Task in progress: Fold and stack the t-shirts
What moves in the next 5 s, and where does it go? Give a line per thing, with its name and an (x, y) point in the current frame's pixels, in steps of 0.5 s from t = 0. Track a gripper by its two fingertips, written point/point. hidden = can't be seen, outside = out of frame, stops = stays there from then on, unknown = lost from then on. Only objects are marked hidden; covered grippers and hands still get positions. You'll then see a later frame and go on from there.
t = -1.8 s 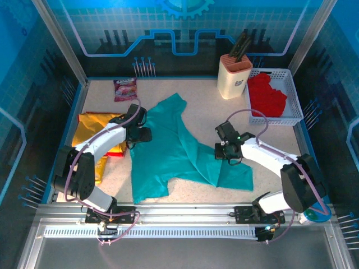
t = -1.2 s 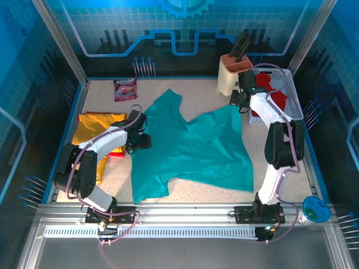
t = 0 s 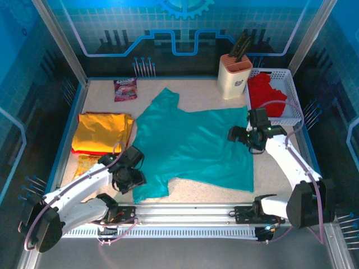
teal t-shirt: (187, 146) (187, 146) (186, 147) (186, 147) (186, 147) (187, 147) (188, 145) (186, 136) (184, 127) (183, 128) (184, 143)
robot's left gripper: (131, 189)/(142, 184) (132, 201)/(141, 197) (135, 200)/(136, 199) (140, 194)/(140, 194) (147, 185)/(148, 185) (148, 184)/(148, 184) (147, 157)/(147, 156) (142, 114)/(142, 113) (117, 87)/(118, 87) (103, 73)/(103, 73) (140, 88)/(141, 88)
robot's right gripper: (232, 137)/(250, 143) (238, 159)/(255, 166) (242, 170)/(256, 179) (239, 177)/(251, 186) (236, 178)/(247, 190) (237, 187)/(242, 193) (236, 166)/(237, 166) (238, 121)/(238, 121) (252, 95)/(253, 95) (280, 97)/(280, 97) (243, 114)/(243, 114)

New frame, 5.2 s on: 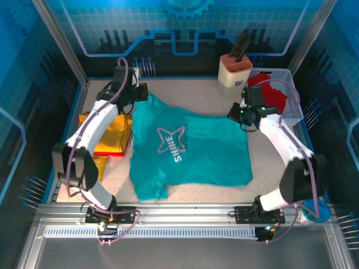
robot's left gripper: (145, 92)/(145, 92) (146, 99)/(147, 99) (142, 109)/(143, 109) (142, 128)/(142, 128) (141, 132)/(142, 132) stops
robot's right gripper: (232, 115)/(232, 115) (227, 111)/(227, 111) (232, 115)/(232, 116) (232, 129)/(232, 129) (231, 130)/(235, 132) (234, 128)/(244, 133) (239, 137)/(244, 140) (238, 130)/(243, 133) (239, 130)/(242, 132) (242, 130)/(243, 130) (247, 135)/(247, 135)

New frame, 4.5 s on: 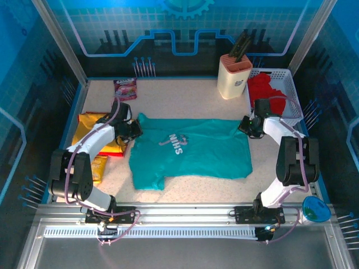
robot's left gripper: (140, 134)/(141, 134) (140, 134)/(140, 134) (137, 138)/(138, 138) (141, 140)/(147, 139) (152, 143)/(158, 144) (155, 141)/(155, 141) (156, 139)/(156, 139) (160, 147)/(160, 147) (154, 147)/(163, 147) (135, 148)/(141, 146) (141, 147)/(141, 147)
robot's right gripper: (242, 130)/(242, 130) (247, 135)/(247, 135) (245, 135)/(249, 137) (244, 133)/(249, 136) (242, 131)/(250, 136) (241, 131)/(248, 136) stops

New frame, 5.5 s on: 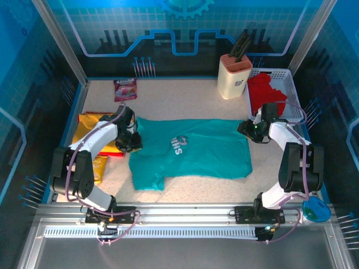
robot's left gripper: (137, 150)/(140, 149) (136, 120)/(143, 117) (139, 113)/(143, 111) (138, 116)/(143, 114) (139, 117)/(140, 117) (133, 121)/(134, 121) (130, 114)/(133, 113) (151, 113)/(157, 111) (152, 130)/(158, 128) (138, 153)/(147, 149) (132, 190)/(140, 185)
robot's right gripper: (239, 131)/(246, 136) (231, 121)/(240, 126) (223, 118)/(234, 123) (223, 123)/(235, 127) (225, 123)/(235, 126) (230, 124)/(239, 127) (229, 125)/(240, 129) (228, 121)/(240, 124) (228, 132)/(241, 135) (232, 141)/(250, 148) (237, 152)/(255, 162)

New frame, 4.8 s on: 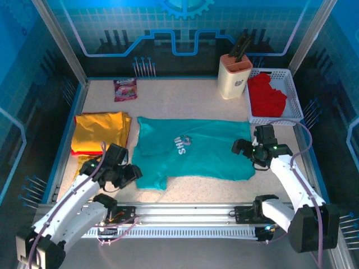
teal t-shirt: (188, 151) (188, 151) (190, 150) (190, 149) (192, 144) stops
robot's left gripper: (131, 181)/(140, 176) (135, 190)/(142, 185) (143, 180)/(144, 180) (147, 165)/(147, 165) (144, 151)/(144, 150) (142, 144)/(143, 144) stops
robot's right gripper: (236, 149)/(254, 157) (239, 158)/(256, 168) (243, 166)/(258, 176) (246, 173)/(251, 176) (244, 154)/(245, 155) (237, 138)/(248, 146) (236, 158)/(244, 166) (236, 151)/(241, 159) (235, 149)/(239, 156) (241, 147)/(244, 154) (242, 150)/(244, 157)

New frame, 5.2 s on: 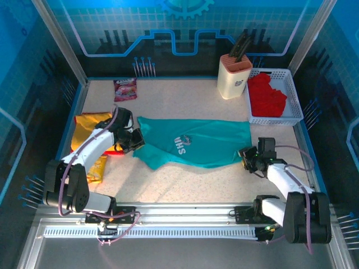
robot's left gripper: (143, 145)/(143, 145) (142, 146)/(143, 146) (142, 147)/(143, 146) (142, 147)/(143, 146) (142, 147)/(143, 146) (142, 147)/(143, 146) (142, 147)/(142, 146) (139, 145)/(140, 145) (139, 135)/(139, 135) (140, 133)/(140, 133) (141, 130)/(141, 130)
robot's right gripper: (240, 153)/(242, 160) (237, 151)/(240, 158) (241, 145)/(245, 151) (240, 151)/(243, 155) (239, 150)/(242, 154) (238, 150)/(241, 154) (240, 151)/(240, 151) (248, 152)/(249, 152) (248, 152)/(248, 152) (249, 146)/(249, 146) (248, 145)/(248, 146)

